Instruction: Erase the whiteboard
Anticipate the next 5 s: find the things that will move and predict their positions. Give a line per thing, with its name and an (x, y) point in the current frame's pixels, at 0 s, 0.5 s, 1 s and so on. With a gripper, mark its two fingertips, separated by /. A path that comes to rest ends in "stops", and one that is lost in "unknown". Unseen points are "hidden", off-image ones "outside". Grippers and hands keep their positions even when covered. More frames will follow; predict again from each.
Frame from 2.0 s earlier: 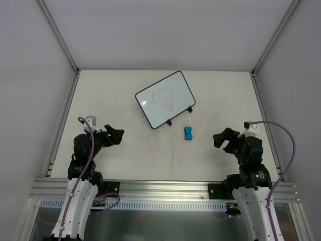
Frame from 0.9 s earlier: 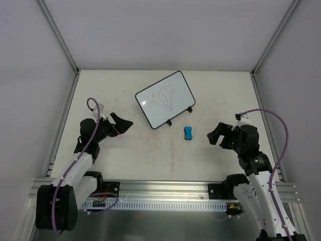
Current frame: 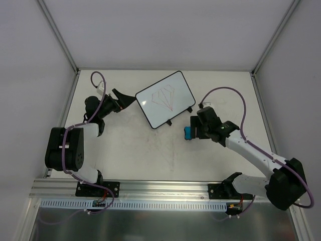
blue bone-shaped eraser: (188, 133) (188, 133) (188, 133) (188, 133) (188, 133) (188, 133) (189, 132) (185, 117) (181, 101) (179, 86) (178, 88)
left gripper: (136, 98)/(114, 89) (137, 98)/(115, 89) (137, 98)/(115, 89) (137, 98)/(115, 89) (137, 98)/(115, 89) (137, 98)/(115, 89) (137, 98)/(116, 89) (138, 98)/(116, 89) (140, 97)/(119, 87) (141, 96)/(120, 87) (144, 95)/(123, 86)
right gripper: (193, 138)/(202, 139) (184, 132)/(194, 132) (182, 132)/(195, 132) (182, 132)/(195, 132) (182, 133)/(194, 133) (183, 133)/(193, 133) (184, 133)/(193, 133) (181, 118)/(189, 118) (178, 102)/(185, 102) (177, 88)/(184, 88) (176, 90)/(183, 89)

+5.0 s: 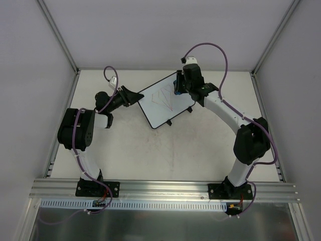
blue bone-shaped eraser: (178, 88) (177, 88) (175, 89) (171, 88) (164, 87) (163, 86) (175, 86) (177, 89) (159, 93) (151, 96) (154, 96)
left gripper: (144, 95)/(123, 86) (144, 97)/(124, 87) (144, 98)/(136, 94) (144, 98)/(143, 97) stops
right gripper: (176, 90)/(183, 89) (175, 91)/(182, 90) (173, 91)/(180, 90) (169, 90)/(176, 89) (162, 89)/(169, 89) (161, 89)/(168, 88) (173, 86)/(179, 89) (174, 89)/(181, 91) (157, 95)/(164, 95) (149, 98)/(156, 96) (152, 98)/(159, 97)

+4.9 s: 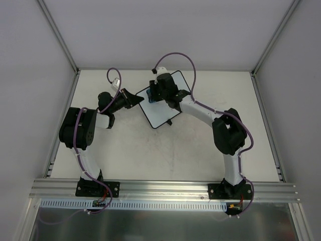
blue bone-shaped eraser: (151, 96) (173, 93) (175, 95) (157, 99) (150, 101) (159, 101) (170, 104) (180, 110) (180, 112) (175, 113) (164, 106)
right gripper: (149, 98)/(156, 97) (170, 93)/(177, 95) (172, 95)/(179, 97) (155, 101)/(162, 100) (148, 103)/(155, 101) (157, 102)/(164, 103) (167, 103)/(174, 106) (176, 109)/(183, 112) (177, 112)/(184, 113) (171, 114)/(179, 114) (161, 107)/(169, 107)

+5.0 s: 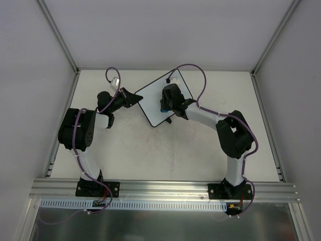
blue bone-shaped eraser: (165, 106) (151, 101) (145, 100) (147, 96) (148, 99) (150, 111) (165, 128) (176, 141) stops
left gripper: (143, 97)/(142, 96) (143, 97)/(141, 96) (143, 97)/(141, 96) (143, 97)/(141, 96) (143, 97)/(141, 96) (143, 98)/(142, 96) (144, 98)/(142, 96) (144, 99)/(141, 97) (145, 100)/(126, 89) (146, 100)/(127, 89) (144, 103)/(124, 91)
right gripper: (161, 107)/(169, 107) (149, 101)/(155, 103) (143, 101)/(150, 101) (145, 98)/(152, 97) (146, 101)/(153, 100) (148, 113)/(155, 112) (161, 130)/(169, 129) (172, 142)/(180, 141) (170, 145)/(184, 143) (168, 145)/(185, 143) (176, 143)/(189, 142)

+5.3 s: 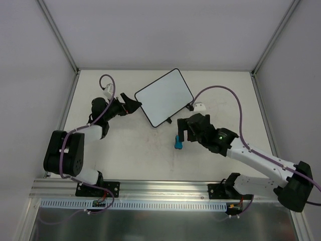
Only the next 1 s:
left gripper: (142, 104)/(122, 93) (134, 116)/(115, 108) (130, 128)/(111, 122)
right gripper: (181, 141)/(192, 141) (200, 148)/(210, 150) (201, 153)/(211, 154)

